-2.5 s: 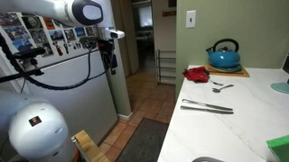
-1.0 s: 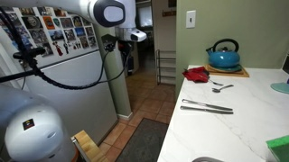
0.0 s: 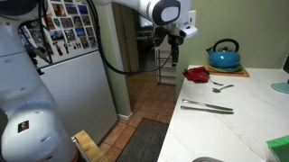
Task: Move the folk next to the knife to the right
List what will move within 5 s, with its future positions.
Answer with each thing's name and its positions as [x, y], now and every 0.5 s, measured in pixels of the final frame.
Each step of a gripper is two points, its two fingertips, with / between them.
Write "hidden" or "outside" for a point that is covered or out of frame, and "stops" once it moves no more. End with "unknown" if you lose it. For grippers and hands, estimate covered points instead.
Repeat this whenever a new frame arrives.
gripper: [174, 66]/[173, 57] [184, 68]/[183, 60] [185, 68]/[183, 60] [195, 74]/[193, 66] [205, 79]/[203, 70] [207, 80]/[207, 71] [208, 83]/[209, 74] [209, 84]/[211, 77] [210, 83]/[210, 80] [212, 81]/[212, 80] [214, 76]/[214, 75]

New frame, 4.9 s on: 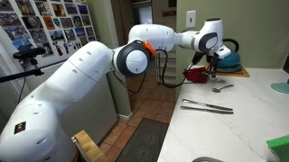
silver fork: [214, 78] [212, 74] [210, 81] [210, 83] stops
gripper: [214, 78]/[214, 77] [214, 70]/[214, 70] [211, 70]/[211, 69] [208, 72]/[208, 71] [209, 71]/[209, 71] [209, 74]/[208, 74] [208, 79]/[207, 79] [209, 82]/[207, 81] [210, 83]/[208, 83] [211, 84]/[210, 84] [212, 83]/[207, 82]

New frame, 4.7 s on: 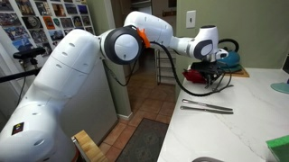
silver fork: [210, 83] [210, 83] [210, 83] [210, 82] [210, 81] [210, 79] [208, 77] [207, 85] [206, 98] [208, 108] [209, 111]
gripper: [212, 84]/[209, 83] [212, 83]/[207, 82] [211, 83]/[207, 83] [211, 84]/[208, 84] [210, 84]/[209, 84] [209, 78]/[208, 78] [208, 75]/[208, 74] [203, 85]/[202, 84] [201, 98]/[201, 98] [206, 107]/[206, 106] [204, 111]/[204, 110]

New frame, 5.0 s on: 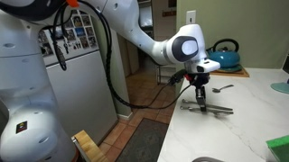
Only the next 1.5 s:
gripper: [204, 111]/[204, 110] [203, 115]/[203, 114] [207, 114]/[206, 108] [211, 100]/[207, 88]

